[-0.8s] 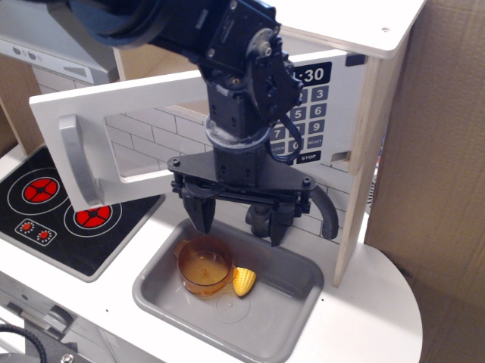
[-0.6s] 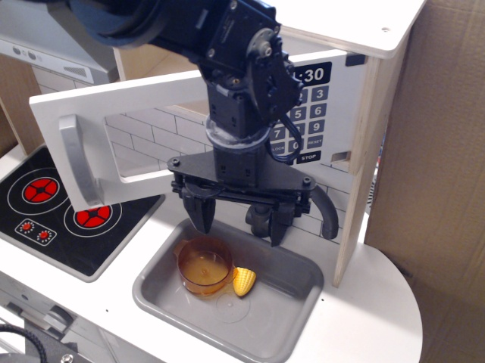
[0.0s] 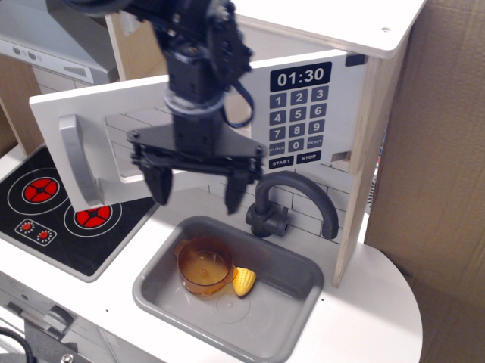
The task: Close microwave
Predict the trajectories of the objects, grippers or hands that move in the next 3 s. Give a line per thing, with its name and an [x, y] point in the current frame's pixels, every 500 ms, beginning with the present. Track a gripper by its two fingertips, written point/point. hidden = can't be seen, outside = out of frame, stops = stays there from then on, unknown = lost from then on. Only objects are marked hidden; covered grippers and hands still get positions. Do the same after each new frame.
white microwave door: [208, 126] [210, 112] [215, 98] [226, 86] [233, 80] [237, 78] [238, 77]
black robot gripper: [162, 203]/[231, 213] [147, 169]/[207, 184] [142, 136]/[193, 156] [152, 109]/[197, 132] [158, 95]/[201, 119] [158, 97]/[200, 119] [151, 113]/[196, 135]

